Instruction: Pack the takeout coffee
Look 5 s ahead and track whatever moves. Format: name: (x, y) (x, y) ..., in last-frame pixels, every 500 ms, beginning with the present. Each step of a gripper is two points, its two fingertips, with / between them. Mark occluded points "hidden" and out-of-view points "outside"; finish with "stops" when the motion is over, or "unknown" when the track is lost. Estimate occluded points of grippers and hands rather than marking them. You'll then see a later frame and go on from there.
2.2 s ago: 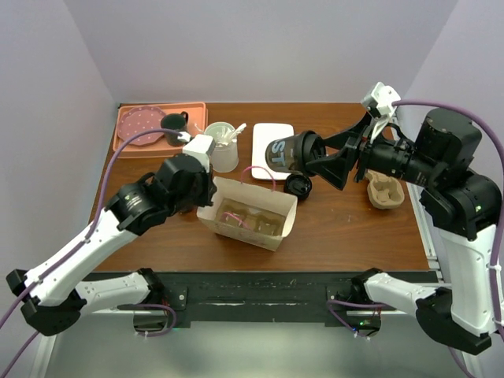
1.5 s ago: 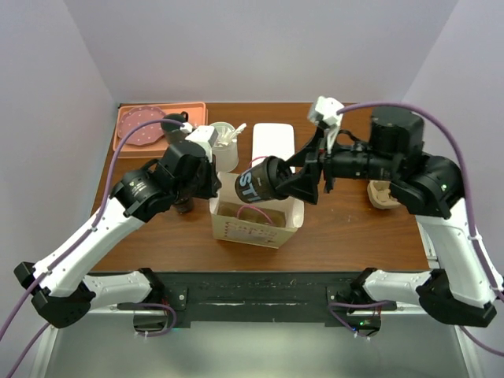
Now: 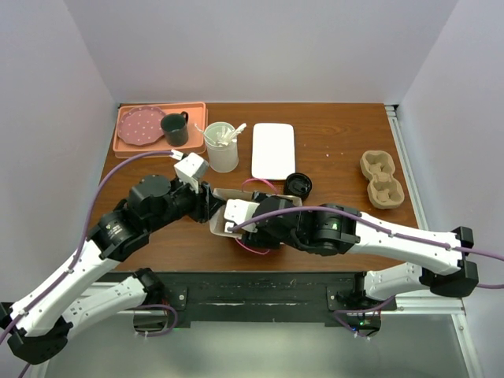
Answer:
paper bag with pink handles: (254, 217) (257, 219) (259, 222) (254, 224) (244, 221) (241, 223) (238, 225) (237, 226) (239, 226) (249, 219) (250, 219)
brown pulp cup carrier: hidden hidden (252, 217) hidden (245, 216) (242, 219) (239, 220) (238, 220) (239, 219) (247, 212) (248, 210)
robot's left gripper: (216, 193)/(225, 200) (225, 184)/(234, 198) (239, 197)/(239, 197) (232, 195)/(232, 195) (222, 190)/(222, 190) (220, 192)/(223, 199) (186, 186)/(202, 197) (187, 210)/(201, 213) (203, 218)/(203, 218) (214, 219)/(214, 219) (214, 215)/(214, 215)
robot's right gripper: (260, 230)/(266, 204) (259, 234)/(264, 208) (267, 233)/(272, 207) (264, 237)/(265, 212) (253, 230)/(253, 207) (258, 226)/(257, 203) (255, 231)/(253, 209) (254, 231)/(252, 208) (253, 231)/(252, 208) (257, 230)/(255, 208) (268, 227)/(267, 204)

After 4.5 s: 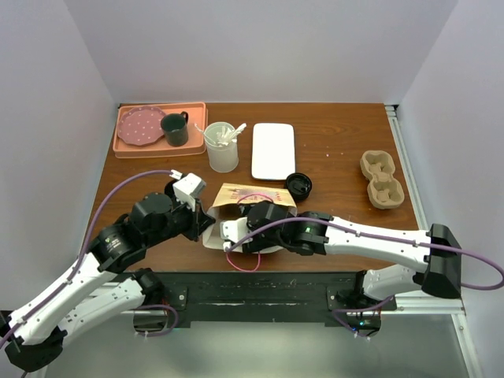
robot's right gripper: (258, 230)/(256, 207) (269, 226)/(267, 204) (269, 224)/(267, 202) (265, 224)/(262, 203) (265, 222)/(262, 201) (262, 219)/(259, 199) (261, 221)/(257, 200) (260, 219)/(256, 199) (258, 218)/(254, 198) stops

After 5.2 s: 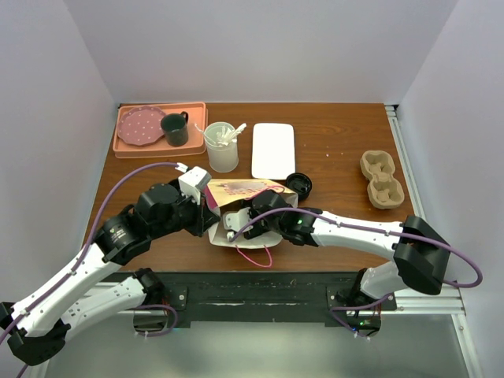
robot's right gripper: (257, 216)/(255, 195) (258, 217)/(255, 195) (261, 219)/(258, 195) (262, 221)/(259, 196) (264, 224)/(259, 198) (267, 227)/(261, 199) (269, 229)/(262, 200) (270, 230)/(263, 201) (268, 229)/(263, 199) (267, 227)/(264, 198) (263, 223)/(263, 193)

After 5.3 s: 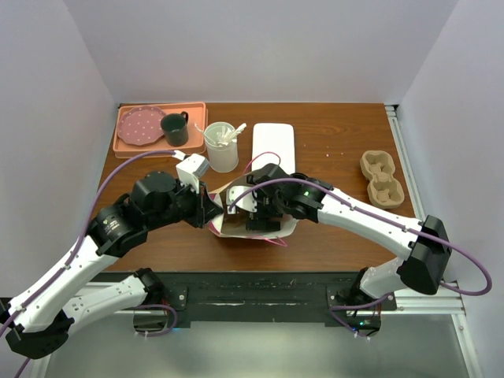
robot's left gripper: (222, 209)/(222, 209) (223, 210)/(223, 210) (223, 210)/(223, 210) (222, 210)/(224, 211) (219, 209)/(226, 211) (210, 201)/(224, 207) (199, 181)/(223, 189) (185, 152)/(216, 159) (174, 111)/(198, 109) (197, 118)/(207, 115) (200, 127)/(209, 124)
robot's right gripper: (263, 220)/(264, 190) (263, 217)/(264, 187) (262, 213)/(263, 183) (261, 211)/(263, 181) (259, 206)/(262, 175) (253, 196)/(261, 165) (249, 181)/(266, 153) (241, 157)/(265, 132) (233, 116)/(251, 107) (235, 125)/(255, 117) (239, 126)/(259, 117)

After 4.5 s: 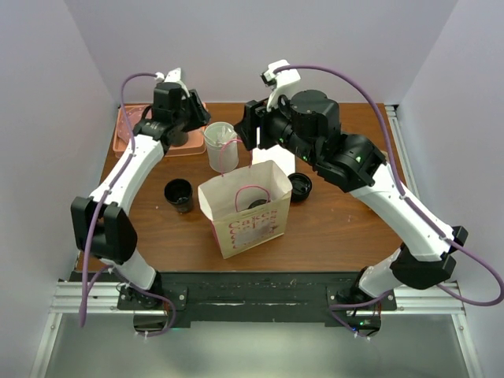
white wrapped straw: (215, 143) (215, 143) (216, 144) (215, 145) (213, 141) (204, 131) (186, 129) (196, 162) (212, 187) (230, 195) (240, 199)
robot's left gripper: (199, 119)/(209, 116) (200, 129)/(209, 126) (200, 138)/(206, 136) (204, 135)/(204, 135) (201, 124)/(201, 124) (181, 108)/(181, 108) (150, 110)/(150, 110) (174, 156)/(174, 156) (187, 161)/(187, 161) (189, 159)/(199, 162) (185, 144)/(206, 153)
robot's right gripper: (236, 125)/(255, 116) (239, 126)/(259, 116) (241, 125)/(261, 115) (243, 125)/(263, 115) (245, 124)/(266, 113) (261, 121)/(283, 112) (286, 128)/(309, 120) (299, 137)/(322, 130) (297, 142)/(321, 135) (289, 152)/(318, 140) (286, 148)/(315, 139)

